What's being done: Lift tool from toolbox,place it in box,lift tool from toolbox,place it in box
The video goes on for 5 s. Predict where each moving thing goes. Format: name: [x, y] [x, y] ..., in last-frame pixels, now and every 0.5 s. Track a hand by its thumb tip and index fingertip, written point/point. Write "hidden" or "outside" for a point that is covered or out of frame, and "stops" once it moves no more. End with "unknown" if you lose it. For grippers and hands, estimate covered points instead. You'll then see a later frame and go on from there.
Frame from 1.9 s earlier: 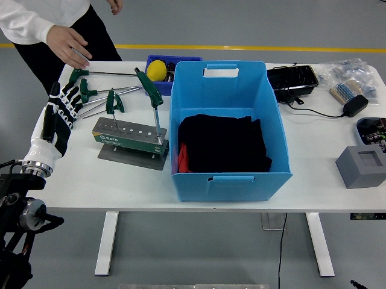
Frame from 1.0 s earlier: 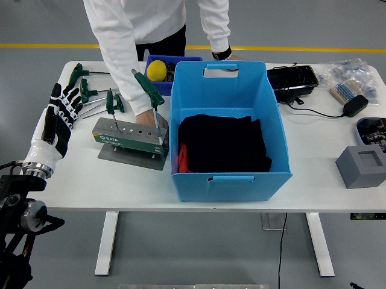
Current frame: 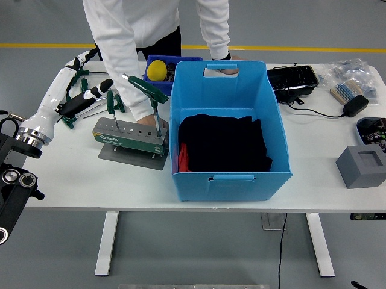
large green T-handle hex key: [151, 105] [151, 105] [151, 105] [151, 105] [151, 105] [151, 105] [152, 105] [153, 103] [157, 98] [162, 91] [168, 77]
left robot hand: [112, 81]/[97, 49] [165, 126]/[173, 73] [166, 124]/[178, 82] [164, 123]/[167, 87] [161, 122]/[150, 94] [159, 121]/[140, 97] [161, 119]/[141, 97] [164, 114]/[143, 93] [172, 99]/[146, 82] [179, 82]/[151, 69] [185, 64]/[156, 52]
right robot hand: [352, 282]/[369, 288] [352, 281]/[369, 288] [352, 278]/[367, 288] [352, 278]/[367, 288] [351, 278]/[366, 288] [351, 276]/[365, 288] [352, 275]/[361, 288] [352, 275]/[359, 288] [352, 276]/[362, 288] [352, 279]/[366, 288] [352, 282]/[367, 288]
human hand on the right: [224, 73]/[247, 70] [224, 73]/[247, 70] [224, 73]/[247, 70] [224, 73]/[247, 70] [224, 73]/[247, 70] [224, 73]/[247, 70] [224, 73]/[247, 70] [224, 73]/[247, 70] [224, 73]/[247, 70] [228, 69]/[247, 67] [240, 61]/[255, 61]

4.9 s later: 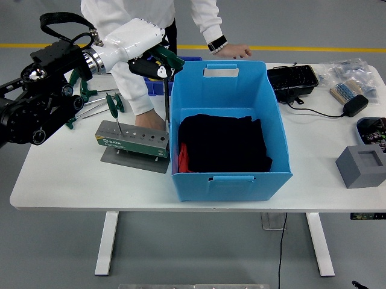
large green T-handle hex key: [165, 81] [180, 60] [216, 97] [245, 132] [239, 144] [223, 135] [212, 136] stops
left robot hand: [182, 69]/[153, 57] [197, 48]/[166, 34] [230, 87]/[208, 71] [258, 125]/[242, 107] [246, 140]/[234, 122] [247, 139]/[245, 117] [262, 126]/[268, 93] [235, 101]/[235, 68] [190, 74]/[180, 47] [153, 104]/[146, 76] [143, 141]/[141, 115]
right robot hand: [352, 282]/[367, 288] [353, 281]/[367, 288] [354, 276]/[363, 288] [355, 272]/[361, 287] [355, 271]/[361, 286] [355, 270]/[361, 284] [356, 268]/[362, 282] [356, 271]/[363, 285] [356, 274]/[363, 288] [355, 276]/[365, 288] [354, 278]/[366, 288]
human hand on the left: [169, 134]/[165, 146] [171, 144]/[160, 146] [162, 135]/[152, 142] [153, 127]/[144, 138] [147, 126]/[140, 137] stops
human hand on the right: [234, 58]/[250, 56] [264, 72]/[274, 83] [263, 72]/[273, 83] [263, 72]/[272, 84] [247, 59]/[257, 59] [225, 69]/[243, 66] [220, 72]/[239, 70] stops

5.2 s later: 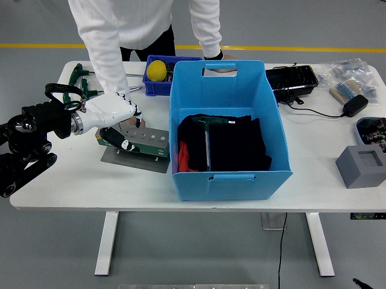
small green T-handle hex key: [115, 117] [115, 117] [115, 117] [115, 117] [113, 117] [112, 117] [113, 118] [121, 113] [132, 102] [141, 78] [181, 74]
grey and green metal tool rack: [134, 146] [134, 146] [134, 146] [134, 146] [133, 146] [131, 148] [131, 149] [137, 150] [141, 153] stops
left robot hand: [139, 150]/[138, 126] [128, 146]/[125, 124] [125, 144]/[119, 125] [122, 143]/[114, 125] [122, 143]/[111, 126] [122, 143]/[109, 126] [124, 141]/[109, 125] [134, 129]/[118, 116] [151, 111]/[131, 100] [161, 87]/[139, 75] [202, 78]/[177, 67]
human hand on the left: [145, 126]/[138, 137] [145, 126]/[138, 137] [145, 126]/[138, 137] [145, 126]/[138, 137] [142, 127]/[133, 137] [137, 127]/[127, 135] [128, 121]/[118, 128] [91, 38]/[83, 46] [66, 7]/[60, 10] [28, 6]/[24, 7] outside
human hand on the right: [220, 72]/[238, 70] [220, 72]/[238, 70] [220, 72]/[238, 70] [220, 72]/[238, 70] [220, 72]/[238, 70] [220, 72]/[238, 70] [220, 72]/[238, 70] [220, 72]/[238, 70] [215, 59]/[224, 62] [138, 29]/[147, 32] [76, 30]/[83, 32]

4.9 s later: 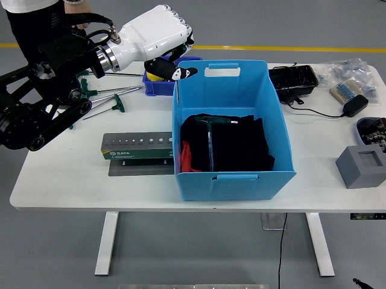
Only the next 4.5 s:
small green T-handle hex key: [176, 66] [203, 107] [223, 118] [211, 146] [206, 160] stops
left robot hand: [197, 70]/[171, 59] [222, 110]/[201, 99] [229, 141]/[229, 118] [224, 143]/[223, 121] [221, 142]/[220, 120] [206, 112]/[201, 89] [153, 86]/[143, 71] [105, 97]/[107, 98] [87, 96]/[94, 101] [81, 91]/[89, 97]
right robot hand: [353, 279]/[366, 288] [352, 276]/[363, 288] [353, 276]/[363, 288] [353, 275]/[363, 288] [354, 274]/[363, 288] [355, 273]/[362, 287] [356, 270]/[362, 285] [354, 274]/[363, 288] [353, 278]/[365, 288] [353, 278]/[366, 288]

